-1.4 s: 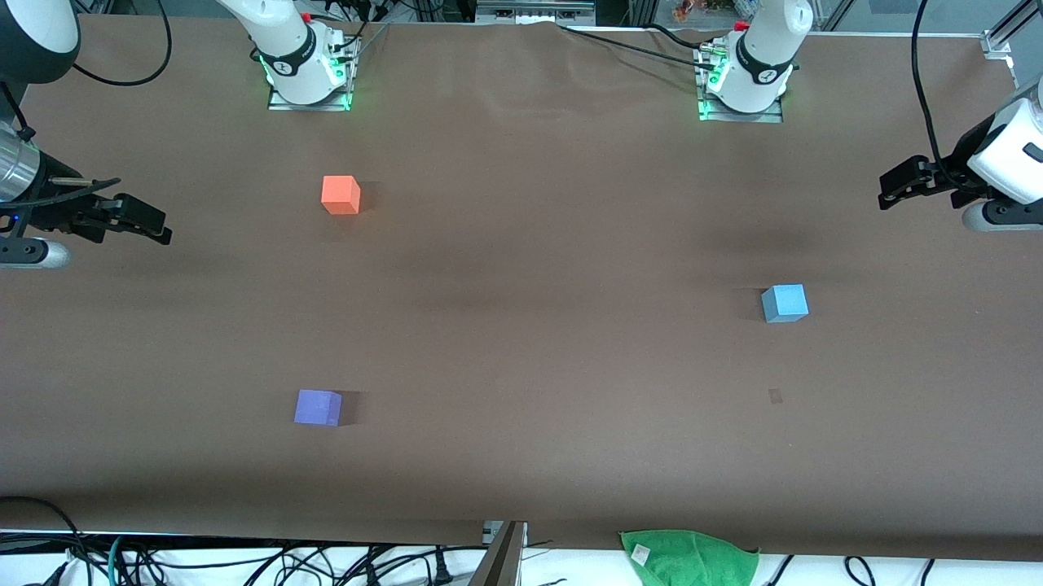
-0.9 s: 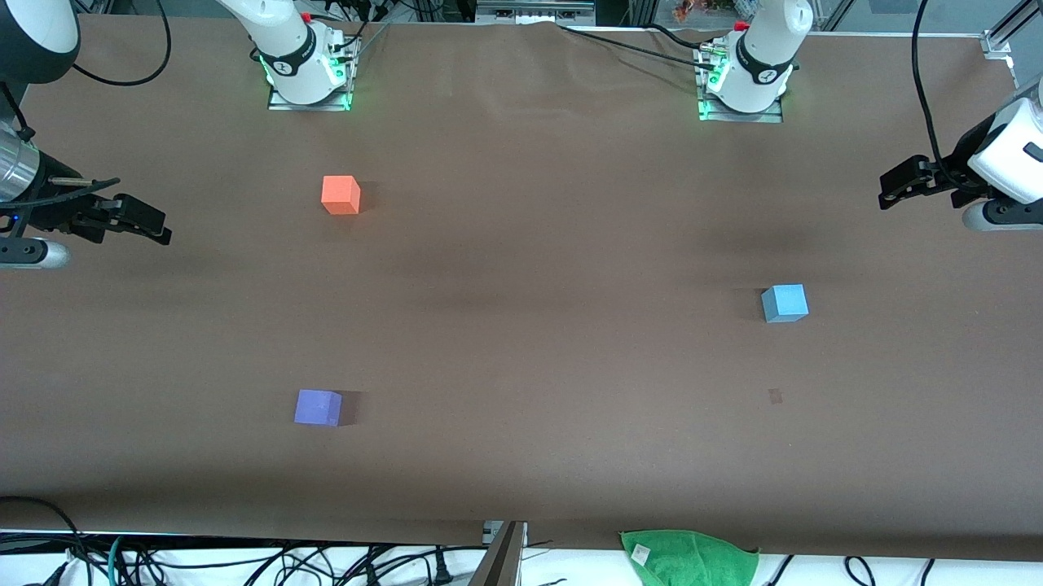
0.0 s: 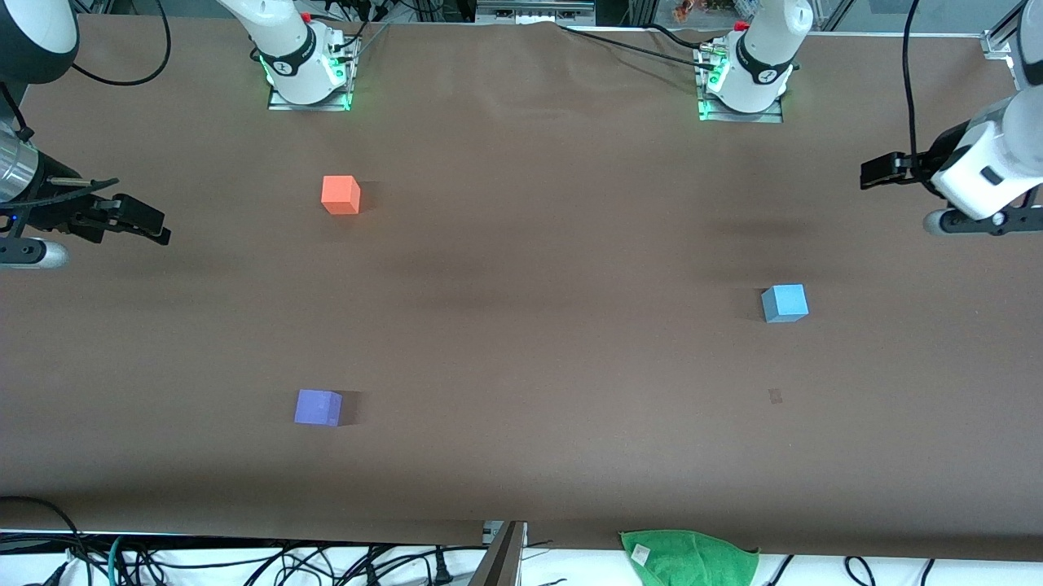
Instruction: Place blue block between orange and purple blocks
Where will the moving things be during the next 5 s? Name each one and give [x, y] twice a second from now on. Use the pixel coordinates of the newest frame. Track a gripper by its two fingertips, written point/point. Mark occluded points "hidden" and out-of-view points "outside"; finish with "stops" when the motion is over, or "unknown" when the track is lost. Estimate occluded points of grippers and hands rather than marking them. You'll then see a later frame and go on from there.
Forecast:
light blue block: [784, 303] [784, 303] [784, 303] [784, 303] [784, 303] [729, 295] hidden hidden hidden [574, 290] [574, 290]
robot's left gripper: [864, 182]/[926, 179] [836, 238]/[892, 236] [800, 292]/[847, 290] [770, 302]/[811, 300] [772, 307]/[801, 306] [733, 300]/[761, 299] [590, 286]/[617, 285] [564, 292]/[589, 293] [561, 292]/[605, 293] [683, 279]/[740, 273] [793, 255]/[857, 250]
robot's right gripper: [104, 237]/[165, 239] [104, 237]/[165, 239] [104, 237]/[165, 239] [104, 237]/[164, 239] [98, 237]/[159, 239] [91, 235]/[151, 239] [92, 235]/[152, 238] [89, 237]/[150, 240] [105, 263]/[164, 267] [173, 279]/[231, 276] [360, 289]/[412, 290]

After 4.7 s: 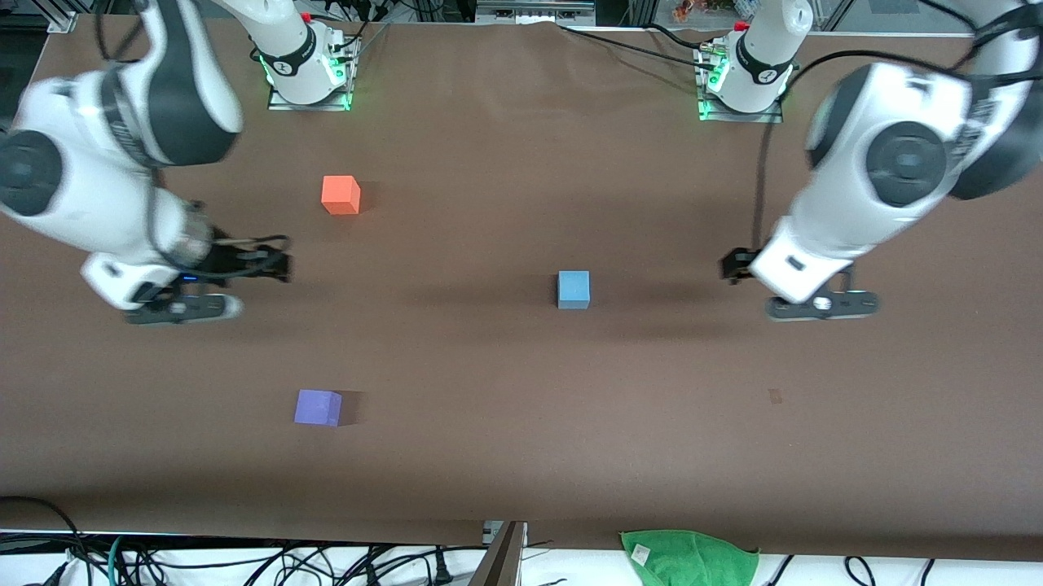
light blue block: [574, 290] [574, 290] [574, 290] [572, 290] [556, 303] [480, 328] [376, 325] [349, 308] [329, 296] stops
robot's left gripper: [734, 277]/[793, 273] [815, 242]/[881, 239] [877, 218]/[944, 222] [865, 184]/[930, 189] stops
robot's right gripper: [228, 282]/[284, 278] [424, 289]/[475, 290] [536, 285]/[581, 284] [551, 288]/[594, 285] [557, 299]/[583, 297] [474, 335]/[503, 334] [340, 314]/[367, 314] [317, 299]/[342, 301] [305, 306]/[348, 307] [275, 311]/[327, 312] [204, 264]/[267, 261]

